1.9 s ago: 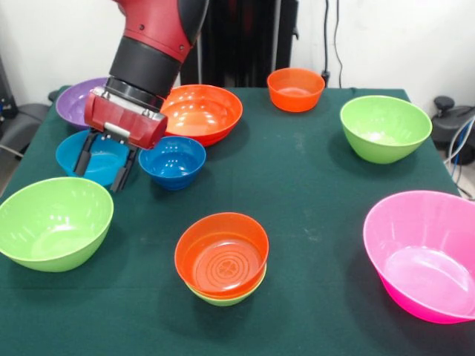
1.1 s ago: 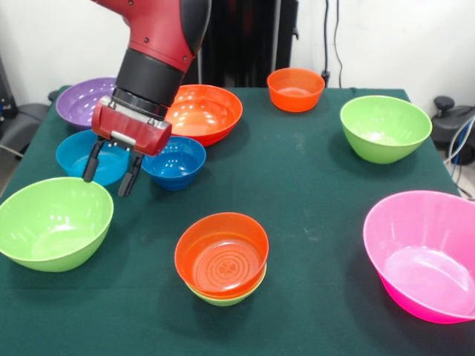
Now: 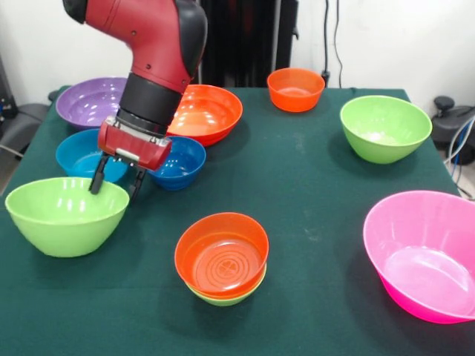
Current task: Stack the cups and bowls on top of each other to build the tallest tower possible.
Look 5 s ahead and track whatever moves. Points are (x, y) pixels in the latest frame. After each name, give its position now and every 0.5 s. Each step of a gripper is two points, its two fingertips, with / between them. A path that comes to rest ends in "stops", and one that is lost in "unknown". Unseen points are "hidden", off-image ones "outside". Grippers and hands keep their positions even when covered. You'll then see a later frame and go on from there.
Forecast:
large green bowl: (67, 215) (65, 185) (44, 187) (33, 172) (18, 154) (0, 150) (6, 170) (32, 179) (18, 178) (8, 183) (18, 194)
robot gripper: (94, 193)/(129, 204) (96, 200)/(114, 207) (91, 197)/(99, 200) (83, 188)/(90, 191) (67, 169)/(73, 172) (40, 163)/(45, 166) (56, 183)/(61, 188) (90, 192)/(95, 197) (80, 190)/(85, 195) (68, 195)/(74, 200) (78, 205)/(84, 211)

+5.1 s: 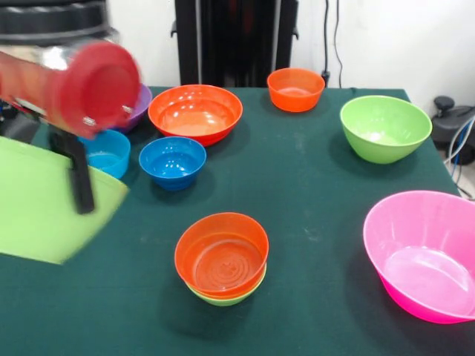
large green bowl: (20, 197) (141, 262) (234, 281) (266, 250) (258, 196) (256, 187) (261, 214) (263, 245) (245, 215) (200, 181) (159, 182)
translucent orange bowl: (222, 256) (222, 256) (222, 256) (222, 256) (222, 256) (222, 256) (222, 256) (222, 256) (228, 257) (233, 258) (234, 259)
robot gripper: (79, 207)/(86, 213) (221, 266)/(229, 272) (314, 282)/(324, 288) (348, 244)/(359, 249) (339, 185)/(350, 190) (331, 177)/(340, 181) (326, 206)/(334, 210) (318, 239)/(326, 243) (291, 210)/(297, 214) (236, 177)/(241, 181) (193, 177)/(197, 181)

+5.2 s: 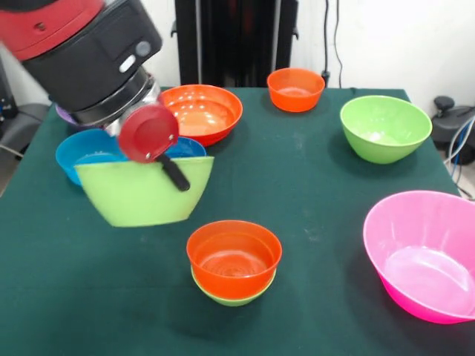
large green bowl: (146, 190) (135, 234) (124, 251) (113, 256) (105, 243) (104, 238) (106, 229) (104, 213) (107, 193) (113, 170) (116, 196)
robot gripper: (182, 185)/(186, 189) (175, 230)/(178, 234) (163, 250)/(165, 255) (152, 255)/(154, 260) (143, 241)/(145, 246) (146, 233)/(148, 238) (153, 220)/(155, 225) (155, 200)/(157, 205) (156, 179)/(158, 184) (162, 155)/(164, 159) (165, 182)/(168, 186)

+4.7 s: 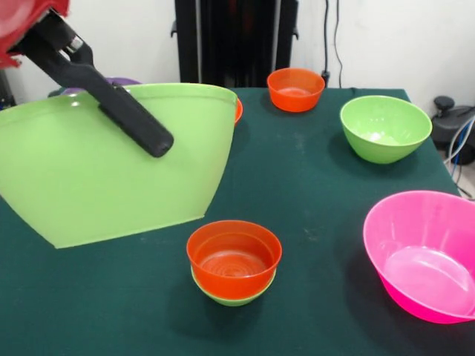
large green bowl: (115, 163) (116, 210) (130, 275) (150, 317) (168, 328) (176, 329) (177, 330) (178, 330) (186, 329) (200, 330) (203, 322)
robot gripper: (164, 148)/(166, 151) (166, 196)/(168, 201) (178, 269)/(180, 276) (196, 333)/(198, 340) (219, 348)/(222, 355) (227, 350)/(230, 355) (228, 352)/(231, 355) (230, 353)/(233, 355) (237, 352)/(240, 355) (256, 354)/(259, 355) (259, 345)/(263, 351)

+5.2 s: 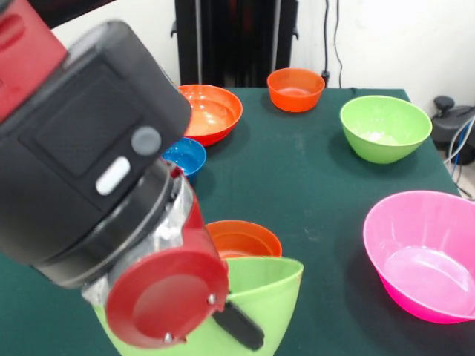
large green bowl: (199, 315) (196, 279) (177, 252) (176, 246) (192, 247) (215, 220) (244, 194) (258, 193) (252, 202) (260, 190) (255, 185)
robot gripper: (256, 338)/(260, 346) (253, 279)/(257, 285) (232, 240)/(235, 245) (232, 229)/(235, 235) (250, 230)/(254, 235) (276, 200)/(281, 204) (311, 169)/(316, 173) (328, 169)/(333, 173) (320, 186)/(325, 191) (327, 174)/(332, 178) (323, 173)/(328, 178)

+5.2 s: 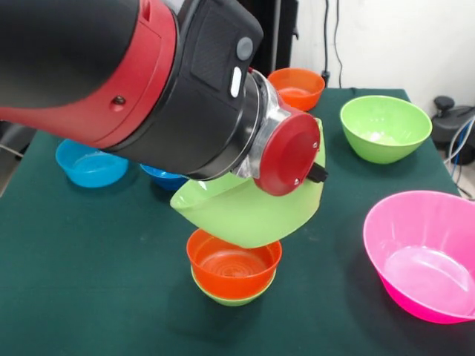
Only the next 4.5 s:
large green bowl: (252, 183) (237, 182) (222, 177) (212, 181) (213, 184) (219, 182) (227, 179) (230, 177) (223, 176) (215, 176)
robot gripper: (321, 173)/(326, 177) (305, 180)/(310, 185) (291, 179)/(296, 183) (279, 189)/(284, 194) (276, 197)/(281, 202) (279, 199)/(283, 205) (282, 203)/(287, 209) (283, 205)/(287, 210) (273, 208)/(277, 213) (264, 212)/(269, 217)

